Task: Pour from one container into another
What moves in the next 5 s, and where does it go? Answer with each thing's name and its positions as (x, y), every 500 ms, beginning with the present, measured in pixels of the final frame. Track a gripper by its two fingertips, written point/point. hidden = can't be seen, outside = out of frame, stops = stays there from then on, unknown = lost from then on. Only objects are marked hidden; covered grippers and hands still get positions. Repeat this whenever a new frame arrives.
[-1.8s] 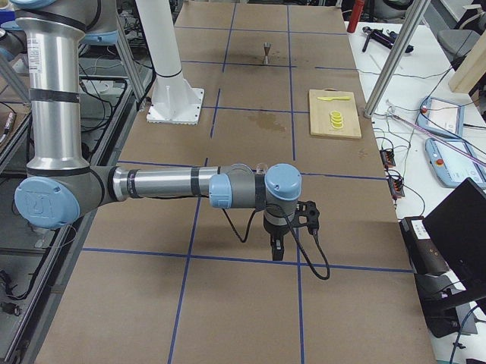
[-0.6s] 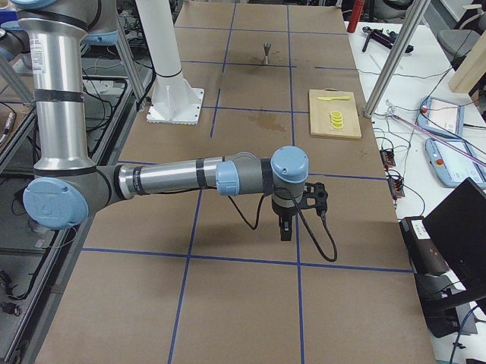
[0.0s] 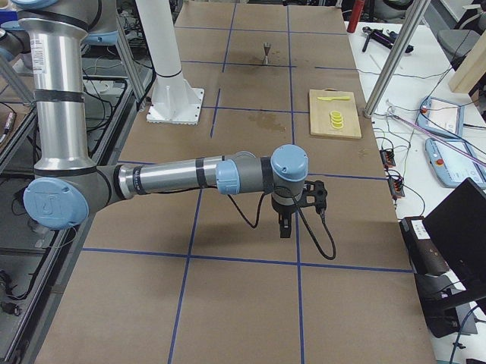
robot's left gripper: (285, 5)/(283, 9) (263, 20)/(263, 28) (245, 37)/(246, 46) (241, 42)/(244, 50) (246, 46)/(249, 54) (249, 52)/(252, 60) (253, 50)/(256, 59) (257, 52)/(260, 61) (261, 51)/(265, 59) (265, 53)/(269, 61) (267, 54)/(270, 61)
robot's right gripper: (283, 207)/(284, 233) (285, 203)/(286, 229) (280, 172)/(280, 196) (267, 154)/(265, 176) (259, 153)/(257, 174) (255, 153)/(253, 173) (253, 150)/(251, 169) (251, 152)/(248, 171) (248, 154)/(246, 173) stops

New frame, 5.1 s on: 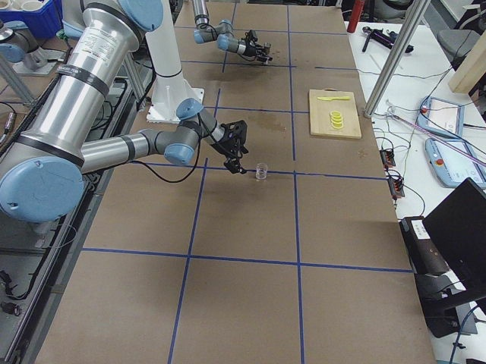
metal jigger: (267, 54) (267, 54) (267, 54) (267, 52) (268, 48) (270, 44) stops
robot's left gripper: (267, 54)/(270, 61) (267, 55)/(270, 61) (268, 55)/(270, 60) (269, 55)/(270, 57) (270, 51)/(270, 53) (273, 48)/(273, 49) stops
robot's right gripper: (247, 154)/(245, 173) (247, 154)/(245, 173) (246, 154)/(245, 173) (246, 154)/(245, 172) (246, 156)/(245, 174) (252, 153)/(251, 170) (260, 154)/(259, 170) (263, 162)/(261, 177) stops

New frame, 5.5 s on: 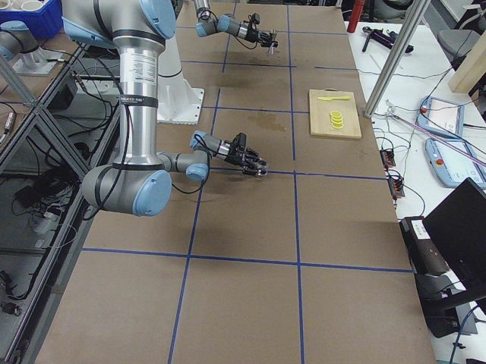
small clear glass cup: (261, 170) (263, 156) (266, 141) (269, 124) (270, 112) (270, 100) (270, 96) (271, 92) (271, 89) stops
metal jigger: (272, 42) (272, 45) (271, 53) (267, 70) (265, 77) (263, 83) (263, 87) (263, 91) stops
robot's left gripper: (275, 46)/(275, 48) (275, 47)/(275, 49) (276, 57)/(275, 59) (271, 76)/(270, 78) (265, 84)/(263, 86) (265, 91)/(263, 92) (266, 98)/(263, 99) (267, 102)/(264, 103) stops
robot's right gripper: (267, 165)/(266, 173) (268, 150)/(269, 158) (270, 138)/(272, 144) (272, 122)/(275, 126) (273, 108)/(278, 111) (271, 99)/(276, 101) (269, 97)/(275, 98) (270, 91)/(277, 91) (272, 90)/(278, 89) (273, 88)/(279, 86) (274, 87)/(280, 84)

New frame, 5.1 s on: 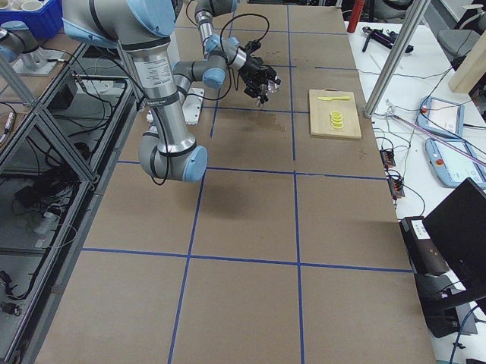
small clear glass cup: (273, 86) (274, 83) (275, 80) (274, 78) (274, 75) (273, 73) (273, 72) (273, 70) (273, 69) (273, 72) (273, 76)
metal jigger: (261, 95) (261, 95) (260, 95) (260, 95) (260, 94) (260, 94) (260, 94) (260, 94) (260, 93) (264, 89) (268, 83)
robot's right gripper: (274, 86)/(280, 84) (274, 83)/(280, 79) (275, 82)/(281, 77) (276, 79)/(281, 73) (276, 78)/(281, 70) (274, 77)/(279, 69) (274, 76)/(279, 67) (273, 75)/(278, 66) (274, 72)/(279, 64) (275, 73)/(280, 66) (277, 75)/(281, 71)

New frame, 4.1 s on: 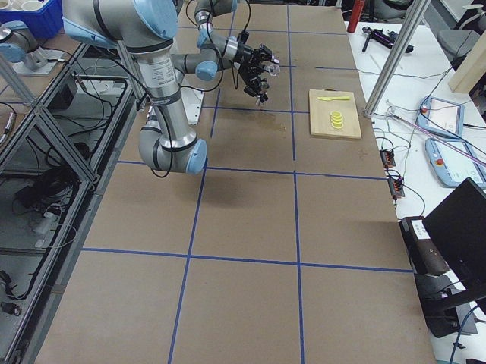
small clear glass cup: (273, 69) (273, 73) (273, 77) (271, 87) (268, 104) (268, 119) (269, 133) (270, 145) (270, 151) (270, 156) (270, 159)
metal jigger: (260, 93) (264, 88) (268, 83) (275, 73) (283, 57) (285, 46) (284, 37) (282, 31) (273, 39) (265, 45) (263, 50)
robot's left gripper: (265, 102)/(262, 103) (266, 99)/(263, 100) (269, 94)/(266, 96) (278, 79)/(276, 81) (287, 63)/(285, 65) (293, 47)/(291, 49) (292, 35)/(292, 37) (284, 37)/(284, 39) (272, 45)/(272, 47) (268, 50)/(268, 52) (266, 54)/(266, 56)
robot's right gripper: (274, 72)/(279, 64) (276, 73)/(281, 67) (276, 75)/(281, 72) (274, 84)/(277, 86) (273, 99)/(273, 105) (275, 114)/(273, 122) (277, 130)/(275, 138) (276, 142)/(275, 151) (275, 147)/(275, 156) (275, 152)/(275, 161) (274, 156)/(274, 165)

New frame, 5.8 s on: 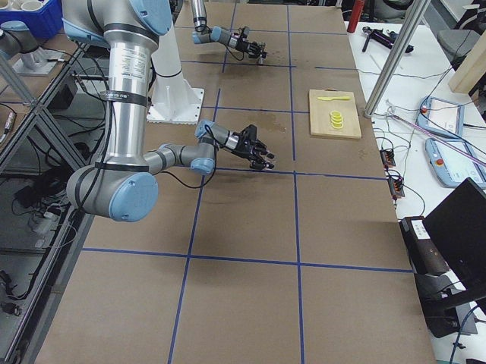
small clear glass cup: (269, 162) (269, 164) (269, 166) (270, 168) (270, 170) (267, 171) (265, 170) (262, 170) (259, 169) stops
robot's left gripper: (264, 57)/(264, 59) (264, 57)/(263, 61) (262, 55)/(260, 63) (259, 55)/(255, 63) (256, 53)/(251, 61) (250, 51)/(245, 58) (246, 50)/(240, 56) (244, 49)/(237, 54) (241, 48)/(234, 52) stops
robot's right gripper: (274, 159)/(274, 167) (274, 161)/(274, 170) (275, 162)/(274, 170) (275, 165)/(274, 174) (275, 167)/(274, 176) (273, 168)/(272, 177) (267, 169)/(266, 178) (264, 168)/(264, 177) (264, 165)/(263, 175) (263, 159)/(262, 175) (263, 158)/(262, 174)

